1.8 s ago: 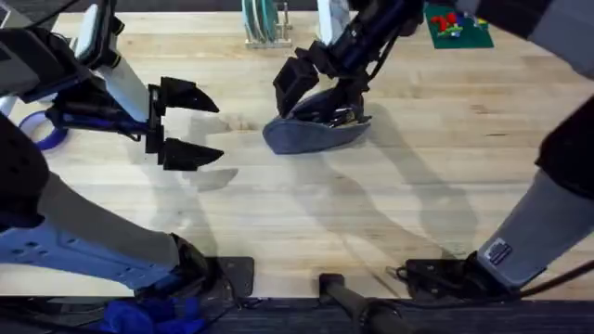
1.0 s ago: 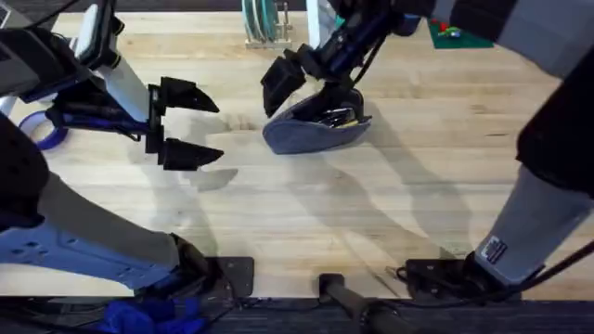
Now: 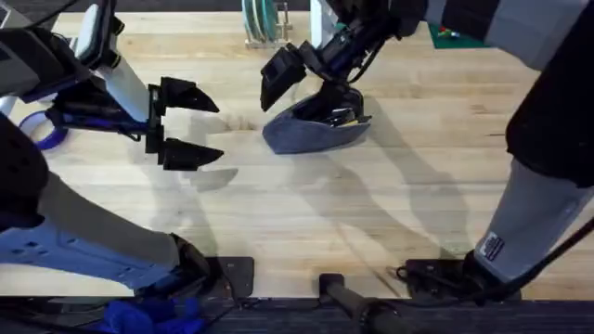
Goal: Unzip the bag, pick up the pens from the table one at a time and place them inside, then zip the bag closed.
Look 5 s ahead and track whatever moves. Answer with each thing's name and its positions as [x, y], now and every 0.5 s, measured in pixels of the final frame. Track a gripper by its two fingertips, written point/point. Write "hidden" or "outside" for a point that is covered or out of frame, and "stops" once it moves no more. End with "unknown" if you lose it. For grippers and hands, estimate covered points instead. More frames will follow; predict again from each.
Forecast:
robot's right gripper: [265, 106]/[297, 119] [261, 97]/[290, 116] [259, 81]/[286, 103] [247, 40]/[276, 68] [258, 55]/[290, 76] [286, 68]/[325, 77] [301, 82]/[342, 87] [298, 97]/[337, 103] [291, 100]/[328, 109] [281, 105]/[316, 114] [266, 115]/[301, 124]

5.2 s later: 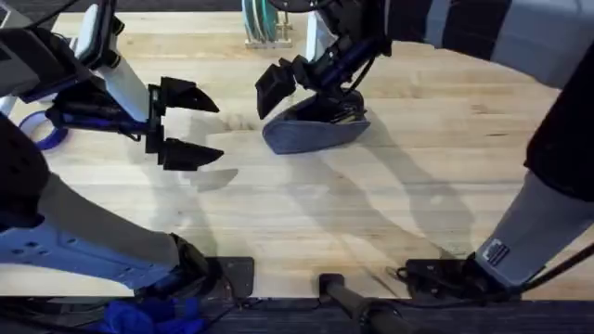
robot's right gripper: [263, 114]/[298, 124] [261, 111]/[296, 122] [260, 98]/[293, 114] [248, 72]/[282, 94] [243, 42]/[281, 65] [266, 59]/[307, 70] [318, 47]/[366, 47] [345, 57]/[397, 48] [319, 81]/[372, 60] [281, 96]/[331, 72] [262, 118]/[307, 89]

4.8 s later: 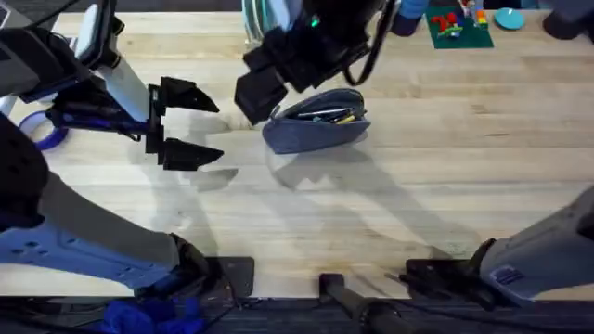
robot's right gripper: [265, 111]/[312, 82] [257, 116]/[302, 88] [256, 123]/[299, 98] [250, 123]/[292, 101] [248, 135]/[287, 113] [248, 132]/[285, 112] [252, 128]/[279, 113] [259, 132]/[277, 121] [270, 125]/[270, 125] [270, 125]/[270, 125] [279, 115]/[279, 115]

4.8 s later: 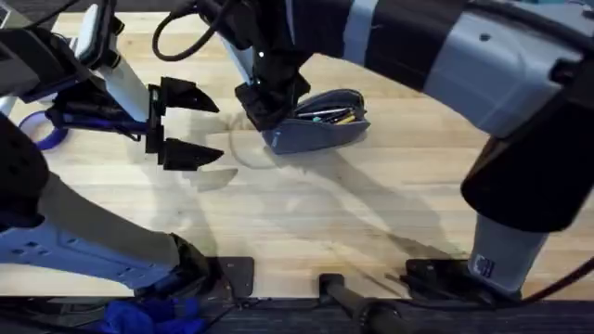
robot's right gripper: [271, 123]/[271, 123] [298, 94]/[298, 94] [337, 73]/[337, 73] [360, 63]/[360, 63] [360, 63]/[360, 63] [337, 72]/[386, 60] [317, 94]/[368, 79] [296, 102]/[349, 88] [286, 124]/[341, 109] [266, 139]/[318, 128] [259, 144]/[309, 136]

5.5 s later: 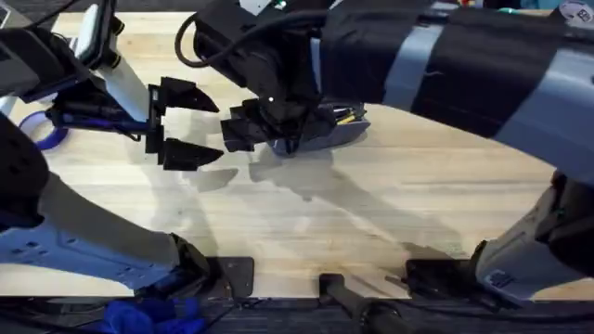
robot's left gripper: [218, 111]/[222, 148] [218, 111]/[222, 148] [218, 111]/[222, 148] [218, 111]/[222, 148] [218, 111]/[222, 148] [218, 111]/[222, 148] [218, 111]/[222, 148] [218, 110]/[222, 147] [218, 100]/[225, 137] [218, 95]/[226, 131] [217, 88]/[227, 125]
robot's right gripper: [254, 144]/[302, 137] [258, 139]/[304, 134] [252, 135]/[296, 131] [256, 133]/[297, 130] [264, 130]/[294, 128] [274, 129]/[287, 128] [280, 129]/[281, 129] [284, 131]/[284, 131] [275, 117]/[276, 117] stops

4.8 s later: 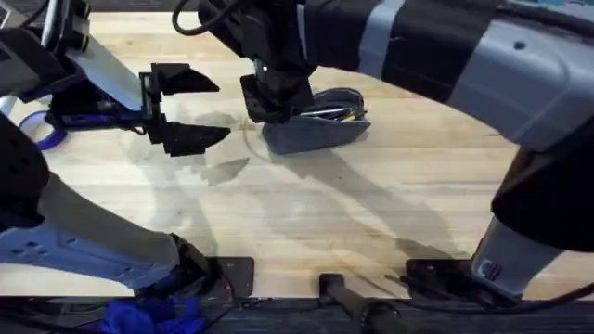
robot's left gripper: [218, 89]/[227, 124] [224, 90]/[231, 127] [249, 101]/[252, 132] [271, 105]/[272, 134] [273, 118]/[273, 121] stops
robot's right gripper: [276, 117]/[276, 117] [276, 117]/[276, 117] [276, 117]/[276, 117] [276, 117]/[276, 117] [276, 117]/[276, 117] [276, 117]/[276, 117] [278, 117]/[278, 117] [292, 118]/[292, 118] [302, 118]/[302, 118] [311, 115]/[311, 115] [322, 108]/[323, 108]

